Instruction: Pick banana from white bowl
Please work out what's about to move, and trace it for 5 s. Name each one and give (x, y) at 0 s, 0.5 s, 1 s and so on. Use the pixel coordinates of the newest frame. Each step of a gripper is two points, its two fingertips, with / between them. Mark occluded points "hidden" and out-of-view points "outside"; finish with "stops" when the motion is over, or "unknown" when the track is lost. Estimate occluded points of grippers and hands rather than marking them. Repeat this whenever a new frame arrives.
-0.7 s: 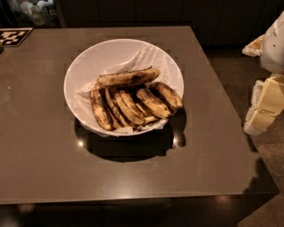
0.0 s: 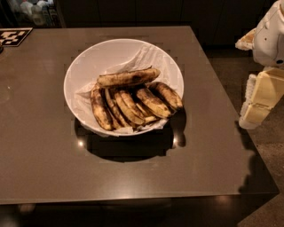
robot gripper: (246, 125)/(237, 46) (223, 121)/(209, 43) (200, 116)/(180, 39) (182, 112)/(159, 37) (176, 108)/(152, 38) (166, 100)/(144, 41) (156, 96)/(136, 47) (152, 97)/(130, 48) (151, 100)/(125, 43) (150, 102)/(121, 39) (146, 98)/(124, 52)

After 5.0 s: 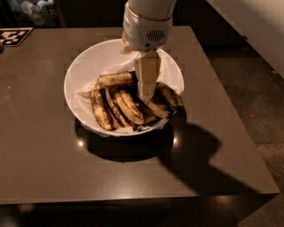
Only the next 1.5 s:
robot gripper: (146, 98)/(124, 52) (141, 90)/(130, 64) (137, 88)/(128, 70) (134, 86)/(126, 70)

